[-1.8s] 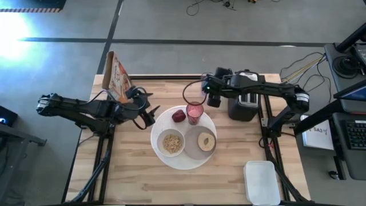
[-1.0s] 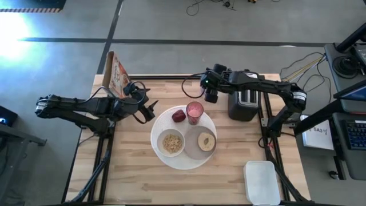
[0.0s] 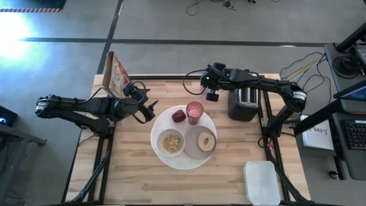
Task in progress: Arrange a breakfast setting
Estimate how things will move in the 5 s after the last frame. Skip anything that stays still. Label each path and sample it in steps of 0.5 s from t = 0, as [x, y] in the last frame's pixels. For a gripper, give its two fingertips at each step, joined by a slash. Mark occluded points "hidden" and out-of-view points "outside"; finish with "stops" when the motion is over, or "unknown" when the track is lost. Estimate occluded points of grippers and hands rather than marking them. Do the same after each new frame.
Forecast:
robot's right gripper: [208, 82]/[208, 81] [208, 82]/[208, 82] [209, 82]/[209, 81] [210, 82]/[210, 79] [210, 80]/[210, 78] [216, 85]/[216, 83] [216, 83]/[216, 81] [217, 82]/[217, 80] [217, 84]/[216, 79] [215, 83]/[213, 79] [217, 81]/[215, 77]

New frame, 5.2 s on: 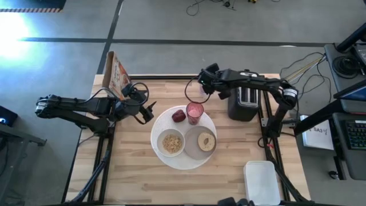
spoon with orange handle: [204, 82] [204, 82] [205, 81] [203, 80] [202, 80] [197, 83] [182, 94] [174, 100] [171, 102] stops
robot's left gripper: [148, 91]/[155, 101] [148, 91]/[155, 101] [148, 91]/[155, 101] [148, 91]/[155, 101] [152, 91]/[159, 101] [165, 98]/[168, 107] [169, 94]/[173, 103] [174, 99]/[178, 107] [174, 100]/[179, 109] [173, 99]/[175, 104] [172, 97]/[175, 101]
robot's right gripper: [216, 81]/[215, 77] [216, 79]/[216, 78] [216, 77]/[216, 77] [215, 70]/[214, 70] [220, 68]/[220, 68] [210, 84]/[210, 84] [202, 98]/[202, 97] [195, 106]/[195, 106] [191, 110]/[191, 110] [188, 106]/[188, 106] [187, 103]/[187, 103]

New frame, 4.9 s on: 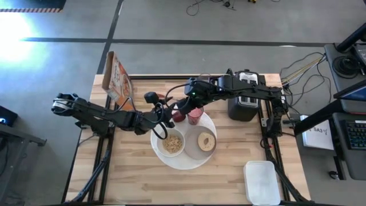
spoon with orange handle: [171, 101] [171, 102] [171, 102] [171, 102] [169, 103] [164, 105] [150, 119] [151, 127] [153, 135] stops
robot's left gripper: [172, 98]/[175, 102] [173, 96]/[175, 99] [174, 96]/[174, 98] [175, 98]/[175, 98] [174, 95]/[174, 95] [165, 103]/[165, 103] [151, 119]/[151, 119] [150, 127]/[150, 128] [153, 136]/[154, 136] [159, 137]/[160, 137] [155, 135]/[155, 135]
robot's right gripper: [187, 103]/[188, 103] [186, 104]/[187, 104] [187, 105]/[187, 104] [186, 104]/[187, 104] [187, 111]/[190, 108] [196, 106]/[200, 102] [203, 101]/[206, 96] [210, 98]/[212, 93] [213, 98]/[215, 93] [210, 103]/[212, 99] [210, 114]/[210, 109]

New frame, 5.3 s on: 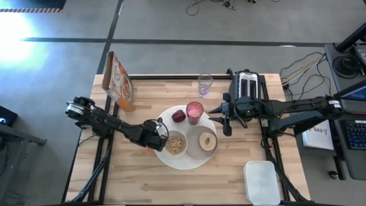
robot's left gripper: [155, 135]/[155, 135] [154, 137]/[154, 137] [155, 137]/[156, 138] [154, 136]/[157, 138] [151, 135]/[154, 138] [146, 133]/[147, 139] [140, 136]/[141, 142] [141, 137]/[143, 142] [142, 138]/[143, 144] [141, 154]/[140, 160] [140, 158]/[138, 163]
robot's right gripper: [210, 116]/[210, 112] [209, 119]/[209, 115] [209, 119]/[209, 115] [211, 119]/[211, 115] [217, 117]/[217, 113] [217, 126]/[216, 121] [221, 129]/[220, 125] [221, 130]/[220, 126] [220, 128]/[219, 124] stops

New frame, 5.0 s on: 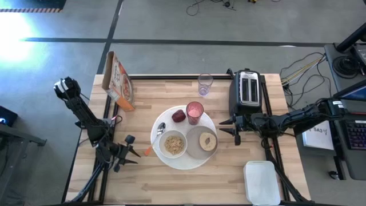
robot's left gripper: [140, 158]/[138, 163] [141, 148]/[140, 153] [141, 139]/[140, 145] [142, 123]/[142, 129] [144, 121]/[145, 126] [142, 116]/[144, 121] stops
robot's right gripper: [220, 127]/[219, 123] [220, 127]/[219, 123] [220, 127]/[219, 123] [220, 127]/[219, 123] [220, 127]/[219, 123] [220, 127]/[219, 123] [225, 123]/[225, 119] [230, 120]/[229, 116] [234, 118]/[234, 114] [236, 117]/[235, 113] [238, 116]/[237, 112]

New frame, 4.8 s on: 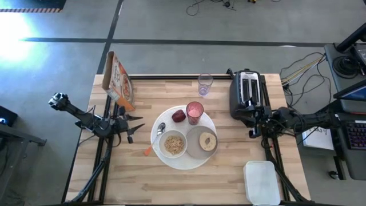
robot's right gripper: [238, 117]/[237, 112] [240, 116]/[239, 112] [246, 114]/[245, 109] [245, 113]/[244, 108] [245, 113]/[244, 108] [245, 113]/[244, 108] [242, 114]/[242, 109] stops

